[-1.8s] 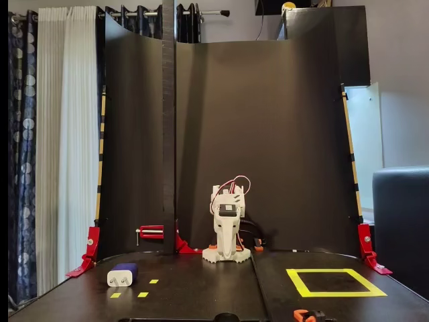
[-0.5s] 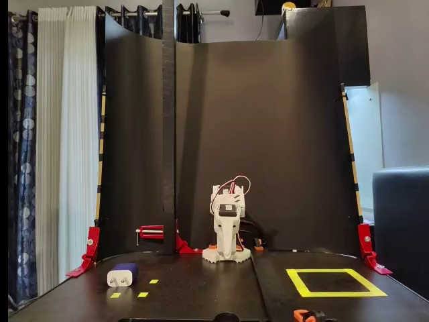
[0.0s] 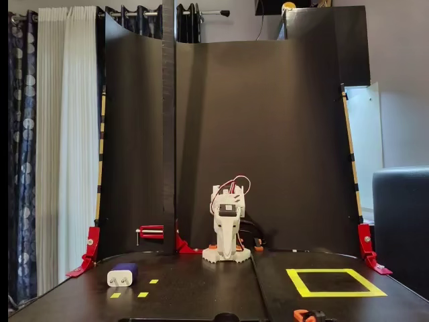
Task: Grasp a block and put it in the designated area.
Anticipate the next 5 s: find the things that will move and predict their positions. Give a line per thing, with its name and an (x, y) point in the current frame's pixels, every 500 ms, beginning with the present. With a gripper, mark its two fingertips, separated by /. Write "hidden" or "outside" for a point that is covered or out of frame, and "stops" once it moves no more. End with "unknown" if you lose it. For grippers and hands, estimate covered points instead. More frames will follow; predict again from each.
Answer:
gripper: (229, 261)/(229, 261) (227, 242)/(227, 242) (214, 227)/(214, 227) (186, 222)/(186, 222) (168, 223)/(169, 223) (136, 239)/(137, 239) (112, 251)/(113, 251) (112, 254)/(137, 256) (110, 267)/(136, 270) (109, 279)/(135, 281) (109, 280)/(128, 281)

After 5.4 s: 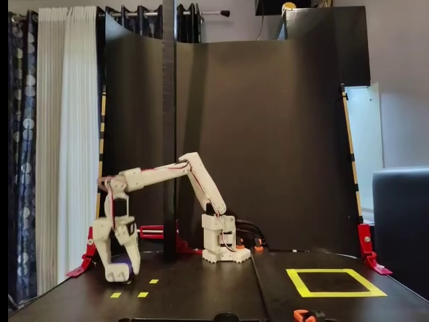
blue and white charger block: (120, 270) (129, 250) (156, 251) (212, 253) (271, 252) (301, 253) (320, 259) (321, 270) (322, 272) stops
gripper: (112, 272)/(132, 274) (121, 254)/(142, 256) (146, 256)/(168, 257) (206, 264)/(231, 265) (270, 257)/(294, 257) (300, 254)/(322, 255) (307, 264)/(328, 265) (307, 274)/(327, 276) (304, 281)/(324, 284) (303, 282)/(324, 285) (304, 283)/(333, 288)

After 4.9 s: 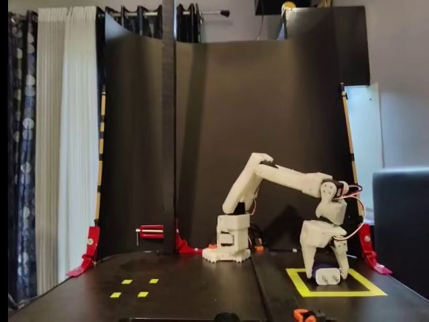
gripper: (303, 283)/(332, 288) (303, 275)/(331, 281) (303, 266)/(332, 271) (308, 251)/(338, 254) (304, 243)/(314, 242) (271, 220)/(271, 220) (241, 199)/(241, 199) (233, 190)/(233, 190) (232, 201)/(232, 201) (232, 224)/(232, 224) (228, 246)/(228, 246)

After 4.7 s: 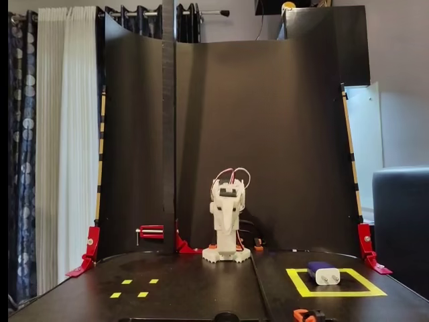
gripper: (230, 235)/(230, 235) (229, 250)/(229, 250) (229, 259)/(229, 259) stops

